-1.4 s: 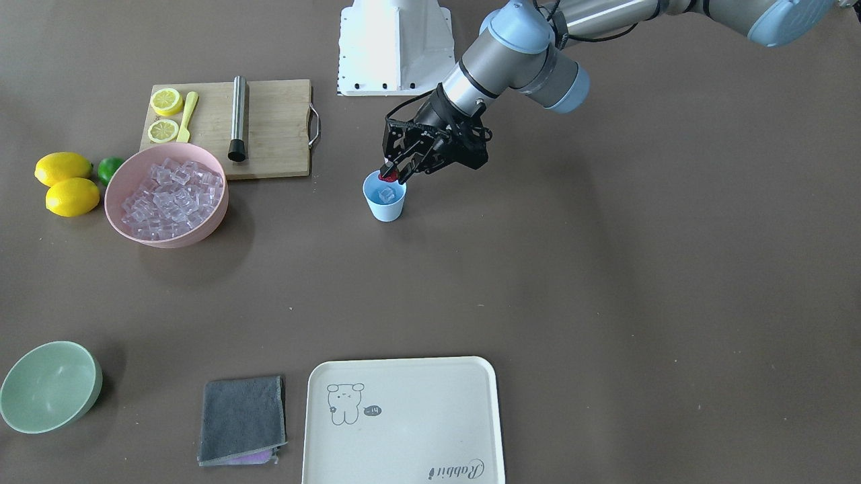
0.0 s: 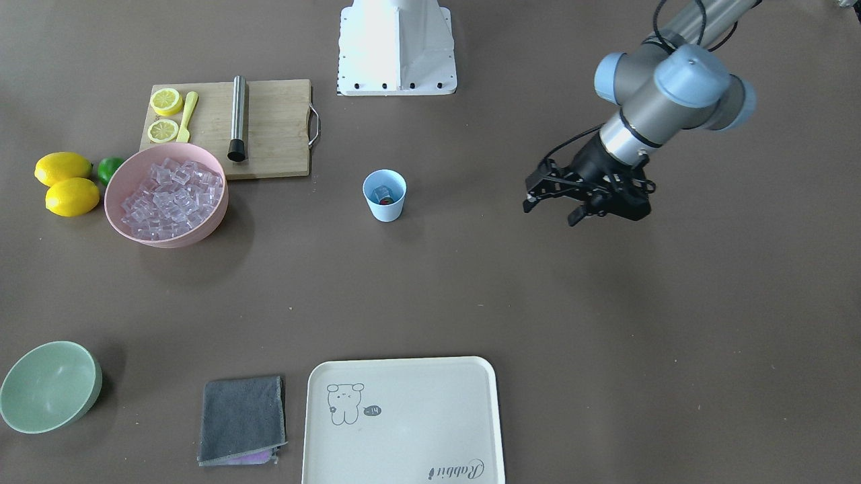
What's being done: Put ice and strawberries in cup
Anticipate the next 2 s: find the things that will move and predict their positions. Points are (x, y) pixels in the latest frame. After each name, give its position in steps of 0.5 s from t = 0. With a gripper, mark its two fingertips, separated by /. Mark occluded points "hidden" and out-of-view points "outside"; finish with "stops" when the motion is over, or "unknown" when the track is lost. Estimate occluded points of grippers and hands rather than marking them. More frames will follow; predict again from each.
robot's left gripper: (567, 222)/(526, 209) (739, 224)/(694, 207) outside/(825, 185) outside outside

